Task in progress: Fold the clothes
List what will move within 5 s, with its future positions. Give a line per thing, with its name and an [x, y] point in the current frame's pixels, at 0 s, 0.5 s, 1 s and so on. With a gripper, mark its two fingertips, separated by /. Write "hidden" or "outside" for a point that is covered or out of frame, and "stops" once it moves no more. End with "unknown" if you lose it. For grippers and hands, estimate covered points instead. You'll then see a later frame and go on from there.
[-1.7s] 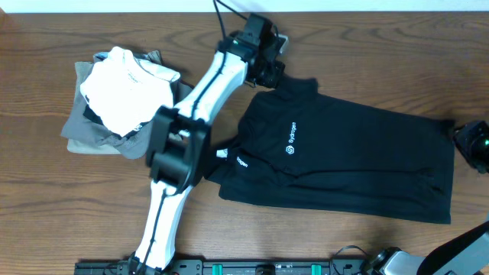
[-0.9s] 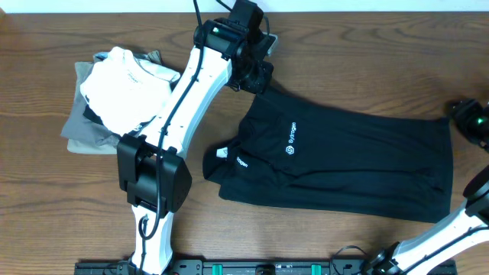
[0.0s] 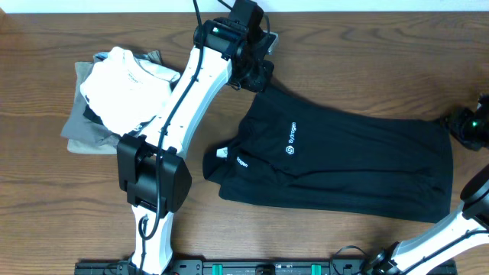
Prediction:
black t-shirt: [335, 156] [335, 156] [335, 155] [334, 165] [331, 173] [325, 175] stops
robot's left gripper: [262, 83]/[263, 84] [263, 80]/[264, 81] [263, 82]/[264, 82] [249, 108]/[250, 108] [236, 142]/[237, 142] [237, 157]/[243, 159] [231, 155]/[245, 160] [215, 126]/[231, 130] [206, 116]/[223, 118] stops
robot's right gripper: [443, 121]/[455, 132] [436, 126]/[446, 134] [446, 133]/[446, 133] [462, 147]/[462, 147] [472, 165]/[472, 165] [472, 167]/[475, 170] [457, 160]/[478, 179] [440, 175]/[461, 195] [433, 179]/[451, 193] [434, 186]/[451, 197] [436, 190]/[452, 201]

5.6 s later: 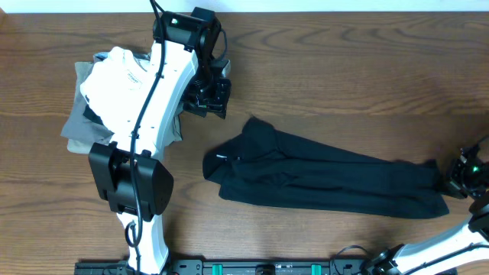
black t-shirt: [322, 175] [319, 172] [292, 170] [290, 171] [289, 171] [288, 167] [296, 144] [302, 142] [302, 142] [313, 142] [315, 143]
robot's left gripper: [207, 114]/[224, 117] [206, 113]/[223, 116] [186, 93]/[213, 98] [175, 91]/[206, 96] [175, 110]/[207, 114] [180, 129]/[211, 131] [184, 126]/[218, 128] [204, 148]/[236, 143] [226, 147]/[251, 139] [254, 145]/[273, 141] [265, 147]/[266, 147]
robot's right gripper: [436, 190]/[436, 190] [427, 151]/[427, 151] [341, 146]/[341, 146] [301, 169]/[311, 165] [340, 149]/[367, 152] [340, 171]/[344, 173] [362, 139]/[362, 139] [371, 139]/[383, 152] [389, 125]/[405, 137] stops

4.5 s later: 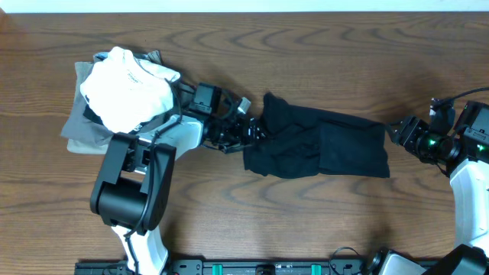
black t-shirt: [313, 142] [315, 143] [282, 132] [286, 137] [286, 137] [286, 137] [290, 130] [245, 117] [187, 104] [129, 90] [118, 87]
robot's left gripper: [254, 145]/[273, 141] [265, 147]/[266, 147] [262, 107]/[263, 107] [278, 135]/[299, 146] [242, 111]/[273, 121] [243, 135]/[271, 138] [273, 139]/[274, 139] [181, 47]/[182, 47] [97, 112]/[118, 94] [55, 96]/[84, 77] [122, 117]/[171, 125]
robot's right gripper: [388, 126]/[405, 137] [388, 127]/[404, 138] [388, 127]/[404, 138] [385, 129]/[401, 140] [358, 129]/[373, 134] [347, 129]/[362, 132] [347, 128]/[362, 131] [348, 128]/[361, 131] [349, 123]/[362, 127] [351, 111]/[364, 112] [347, 104]/[376, 100]

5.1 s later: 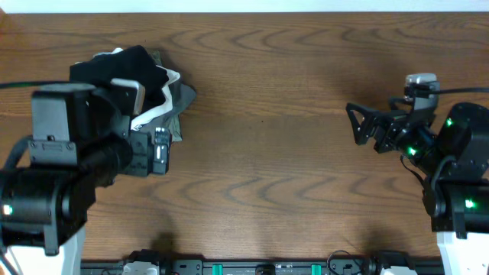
robot's left gripper: [119, 128]/[170, 137] [107, 131]/[161, 137] [107, 131]/[160, 137] [106, 131]/[159, 137] [106, 131]/[160, 137] [106, 131]/[160, 137] [106, 131]/[160, 137] [105, 128]/[159, 134] [92, 92]/[149, 94] [98, 119]/[150, 118] [114, 144]/[161, 143]
robot's right gripper: [350, 105]/[387, 99] [347, 126]/[383, 123] [359, 115]/[400, 111] [358, 154]/[407, 137] [344, 160]/[387, 148] [340, 161]/[381, 149] stops

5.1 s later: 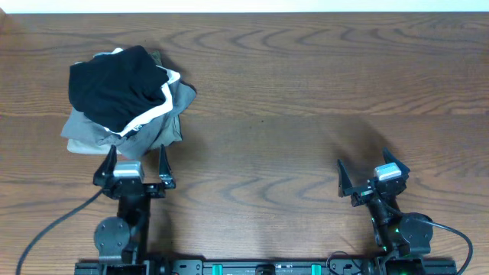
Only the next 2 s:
robot's left gripper: [116, 147]/[162, 146] [130, 154]/[172, 154] stops

